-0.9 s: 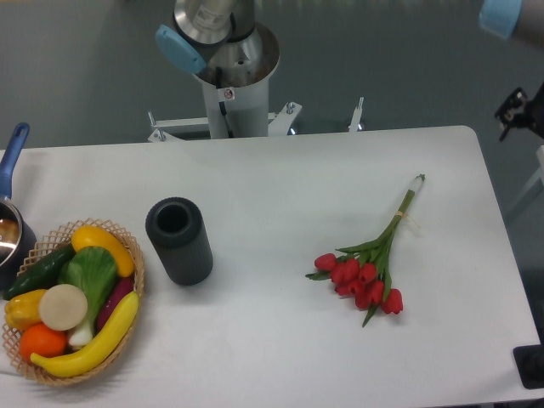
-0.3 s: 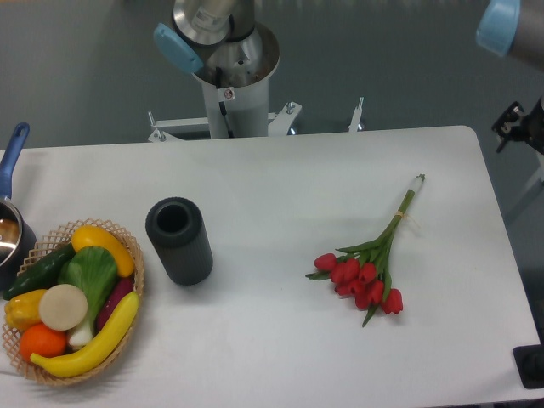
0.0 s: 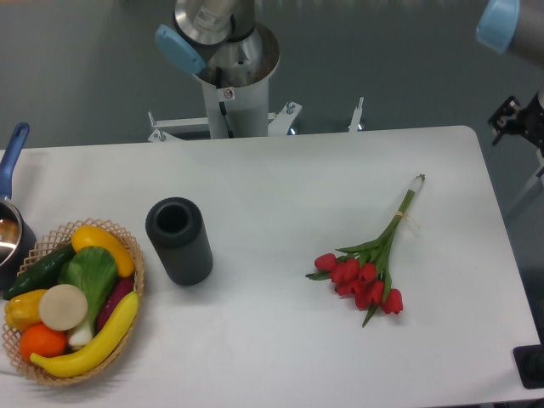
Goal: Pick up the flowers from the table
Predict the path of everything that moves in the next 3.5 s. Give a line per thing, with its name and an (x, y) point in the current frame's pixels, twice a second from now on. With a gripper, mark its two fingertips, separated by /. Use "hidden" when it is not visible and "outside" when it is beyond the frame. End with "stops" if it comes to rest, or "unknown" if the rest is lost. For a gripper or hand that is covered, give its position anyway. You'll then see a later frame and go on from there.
bunch of red tulips: (370, 266) (370, 266) (370, 266) (370, 266) (370, 266) (370, 266) (376, 266) (393, 266)
gripper: (536, 175)/(495, 145) (530, 167)/(488, 140) (497, 205)/(450, 186) (456, 224)/(413, 206) (407, 234)/(369, 213) (407, 244)/(373, 226) (396, 236)/(388, 231) (402, 234)/(402, 234)

